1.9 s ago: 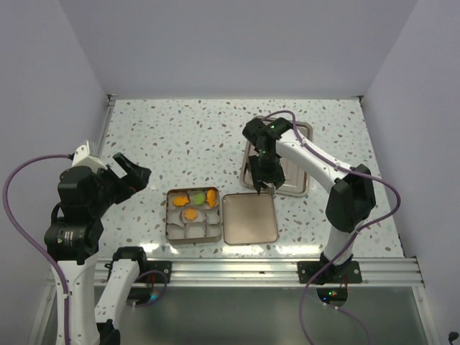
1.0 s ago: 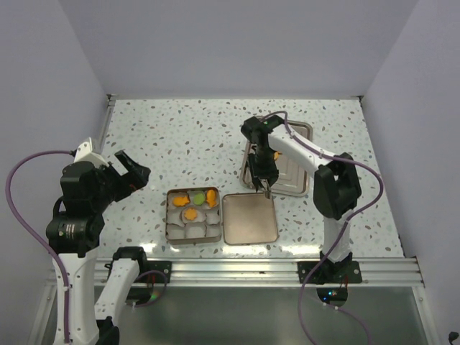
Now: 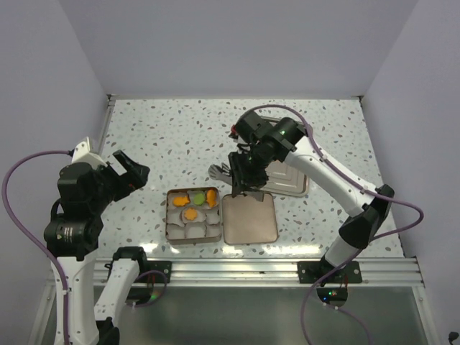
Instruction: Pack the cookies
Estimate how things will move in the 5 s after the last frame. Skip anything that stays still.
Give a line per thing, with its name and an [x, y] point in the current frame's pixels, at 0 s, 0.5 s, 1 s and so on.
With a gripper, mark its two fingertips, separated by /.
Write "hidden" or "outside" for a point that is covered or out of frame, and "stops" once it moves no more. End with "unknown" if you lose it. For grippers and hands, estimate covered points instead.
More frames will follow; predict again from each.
metal tongs: [236, 183] [230, 199] [225, 216] [231, 198] [240, 171] [257, 162] [269, 162] [271, 167] [270, 165] [261, 152] [226, 187]
black sandwich cookie: [223, 170] [217, 190] [212, 211] [210, 216] [210, 217] [210, 217] [210, 217] [210, 217] [210, 217] [210, 217] hidden
robot's right gripper: [235, 194]/[244, 193] [227, 232]/[236, 231] [223, 232]/[232, 231] [222, 233]/[235, 231] [231, 189]/[244, 189] [255, 170]/[268, 170] [263, 174]/[276, 175] [266, 180]/[278, 180] [267, 180]/[276, 180] [259, 158]/[267, 159] [210, 212]/[218, 210]

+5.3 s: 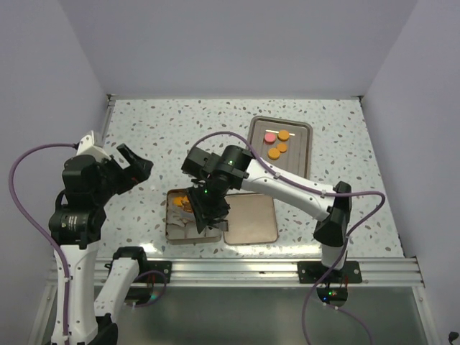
metal tongs: [203, 215] [186, 221] [188, 214] [192, 208] [228, 169] [265, 156] [278, 158] [281, 163] [278, 160] [232, 187] [207, 228]
orange flower-shaped cookie: [187, 206] [174, 214] stops
round orange cookie: [274, 153] [274, 153] [274, 153] [274, 153] hidden [274, 153] hidden hidden hidden [205, 184] [190, 222]
robot's right gripper: [200, 229]/[209, 227] [185, 233]/[194, 230] [186, 227]/[197, 224] [189, 227]/[201, 224] [237, 162]/[249, 163] [270, 162]/[282, 163] [276, 171]/[289, 171] [276, 176]/[287, 176] [274, 169]/[283, 169] [227, 190]/[235, 188] [208, 245]/[217, 242]

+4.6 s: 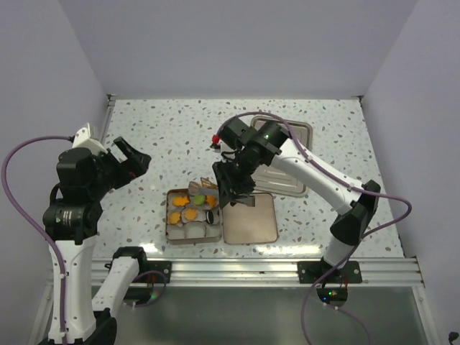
metal tongs: [221, 193] [203, 238] [193, 235] [187, 231] [194, 214] [227, 169] [273, 146] [288, 150] [290, 154] [265, 177] [236, 204]
round orange cookie: [205, 184] [186, 232] [178, 230] [177, 233] stops
round orange cookie: hidden [282, 147] [282, 147] [282, 147] [282, 147] hidden hidden [282, 147] hidden hidden [202, 201]
robot's right gripper: [222, 205]/[231, 203] [205, 249]/[214, 246] [193, 247]/[202, 244] [189, 244]/[200, 241] [191, 232]/[203, 230] [222, 176]/[234, 177] [273, 154]/[286, 156] [282, 163]/[295, 165] [282, 165]/[291, 167] [275, 159]/[283, 162] [235, 207]/[243, 207]

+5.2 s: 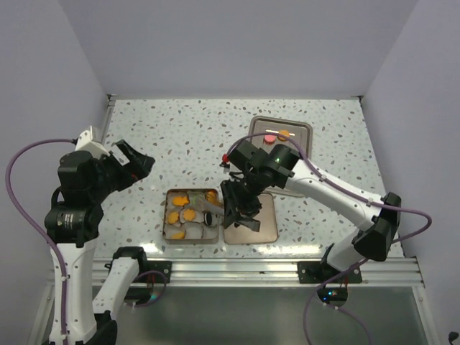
metal tongs: [225, 213] [216, 233] [211, 237] [215, 205] [247, 149] [266, 133] [273, 135] [277, 137] [278, 140] [281, 140] [251, 164]
round orange cookie: [202, 201] [199, 222] [194, 231] stops
round pink cookie: [270, 137] [270, 137] [270, 137] [270, 137] hidden [270, 137] [270, 137] [270, 137] hidden hidden [236, 156]
robot's left gripper: [130, 170]/[152, 158] [126, 175]/[150, 164] [125, 176]/[149, 164] [126, 175]/[150, 163] [129, 168]/[152, 156] [129, 161]/[152, 149] [131, 155]/[154, 143] [131, 156]/[154, 144] [131, 156]/[154, 143] [131, 156]/[153, 144] [129, 159]/[152, 147]
robot's right gripper: [226, 225]/[234, 224] [211, 250]/[220, 248] [209, 250]/[222, 248] [207, 214]/[220, 213] [240, 159]/[252, 161] [258, 141]/[269, 143] [265, 145]/[277, 147] [271, 150]/[283, 151] [273, 153]/[282, 154] [275, 152]/[283, 153] [258, 164]/[267, 164]

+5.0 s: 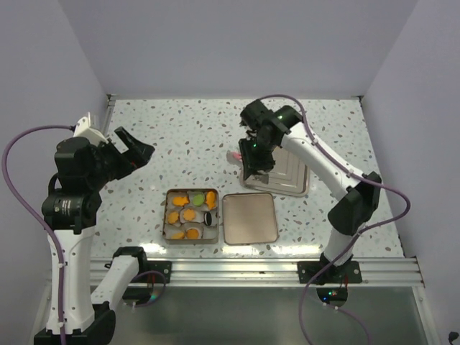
metal tongs: [247, 167] [233, 224] [230, 232] [230, 235] [232, 229] [278, 181] [311, 163] [323, 181] [317, 172] [282, 148] [255, 152]
round pink cookie: [236, 156] [213, 213] [212, 223] [211, 230] stops
steel serving tray: [277, 156] [277, 156] [277, 156] [277, 156] [277, 156] [277, 156] [277, 156] [304, 158] [317, 160] stops
round green cookie: hidden [271, 137] [271, 137] [271, 137] [271, 137] [271, 137] [271, 137] [296, 140] [306, 142] hidden hidden
round orange cookie: hidden [284, 134] [284, 134] [284, 134] [284, 134] [284, 134] [284, 134] [307, 137] [318, 139] hidden hidden
robot's left gripper: [129, 159]/[152, 147] [129, 163]/[152, 151] [129, 171]/[151, 160] [128, 173]/[151, 161] [128, 173]/[151, 161] [131, 172]/[154, 159] [133, 167]/[155, 155] [128, 169]/[151, 156] [129, 168]/[152, 156] [137, 171]/[158, 159] [132, 175]/[154, 162]
robot's right gripper: [247, 178]/[255, 177] [233, 236]/[242, 233] [231, 247]/[239, 244] [230, 248]/[241, 245] [232, 245]/[244, 241] [271, 178]/[283, 180] [304, 175]/[314, 180] [320, 188]/[329, 195] [322, 184]/[330, 190] [269, 155]/[279, 158] [247, 166]/[258, 169]

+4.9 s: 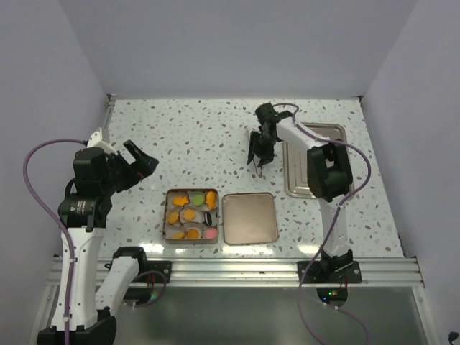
square gold tin lid: [249, 218] [249, 218] [249, 218] [249, 218] [249, 218] [249, 218] [249, 219] [249, 216] [246, 186] [237, 166] [230, 155]
robot's left gripper: [135, 173]/[156, 160] [125, 175]/[148, 162] [124, 176]/[147, 163] [127, 180]/[151, 168] [127, 184]/[150, 172] [120, 187]/[143, 171] [124, 191]/[150, 181] [133, 193]/[157, 184] [145, 171]/[166, 162] [181, 148]/[195, 147] [201, 148]/[210, 149]
robot's right gripper: [249, 164]/[259, 166] [243, 164]/[261, 168] [264, 170]/[283, 172] [275, 203]/[290, 205] [275, 212]/[283, 213] [275, 214]/[280, 214] [270, 215]/[275, 216] [275, 216]/[275, 216] [274, 189]/[274, 189] [270, 162]/[270, 162] [258, 156]/[258, 156]

